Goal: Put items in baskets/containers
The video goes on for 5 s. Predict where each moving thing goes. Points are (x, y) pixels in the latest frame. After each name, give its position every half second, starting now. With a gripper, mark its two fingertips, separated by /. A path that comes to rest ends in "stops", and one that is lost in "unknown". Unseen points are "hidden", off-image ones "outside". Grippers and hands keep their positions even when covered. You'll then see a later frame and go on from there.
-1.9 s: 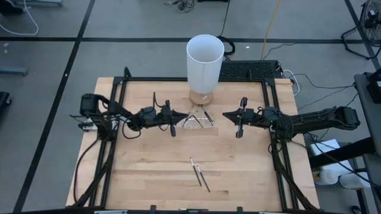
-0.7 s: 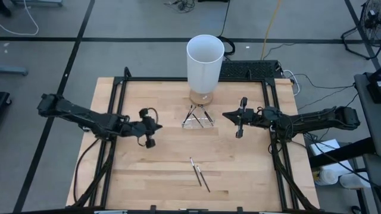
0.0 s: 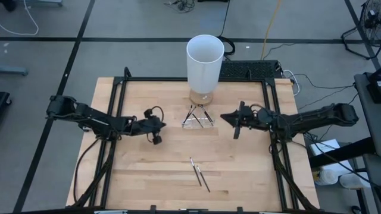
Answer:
short black makeup brush: (204, 179) (204, 179) (204, 179) (204, 179) (204, 179) (204, 179) (204, 179) hidden hidden hidden (198, 130)
robot's right gripper: (220, 116)/(220, 116) (204, 149)/(204, 149) (198, 171)/(198, 171) (194, 170)/(196, 167) (200, 173)/(204, 169) (200, 175)/(203, 172) (208, 173)/(209, 171) (212, 173)/(213, 172) (203, 170)/(203, 170) (193, 164)/(193, 164) (193, 126)/(193, 126)

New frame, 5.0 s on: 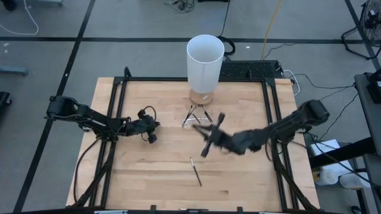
short black makeup brush: (198, 130) (204, 116) (207, 109) (206, 112) (206, 114) stops
robot's right gripper: (193, 126)/(193, 126) (209, 105)/(209, 105) (205, 107)/(205, 107) (205, 110)/(205, 110) (204, 112)/(204, 112) (203, 114)/(206, 111) (193, 144)/(195, 138) (184, 168)/(186, 163) (191, 169)/(194, 164) (192, 169)/(195, 164) (199, 167)/(201, 163)

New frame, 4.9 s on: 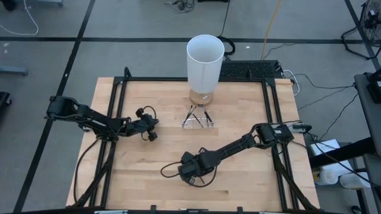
long black makeup brush: (196, 171) hidden hidden hidden (176, 137) (182, 117) (192, 112) (196, 113) (195, 117) stops
robot's right gripper: (195, 170)/(198, 165) (204, 165)/(204, 164) (199, 164)/(199, 164) (181, 155)/(181, 155) (166, 135)/(166, 135) (175, 112)/(175, 112) (194, 105)/(194, 105) (193, 112)/(193, 112) (193, 116)/(193, 116) stops

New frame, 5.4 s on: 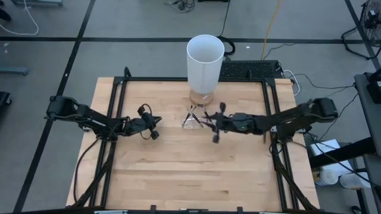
robot's left gripper: (162, 117)/(162, 119) (163, 113)/(163, 115) (150, 113)/(150, 114) (148, 115)/(148, 115) stops
robot's right gripper: (200, 120)/(201, 117) (228, 117)/(228, 117) (239, 120)/(239, 120) (239, 119)/(240, 119) (236, 122)/(236, 122) (242, 118)/(242, 118) stops

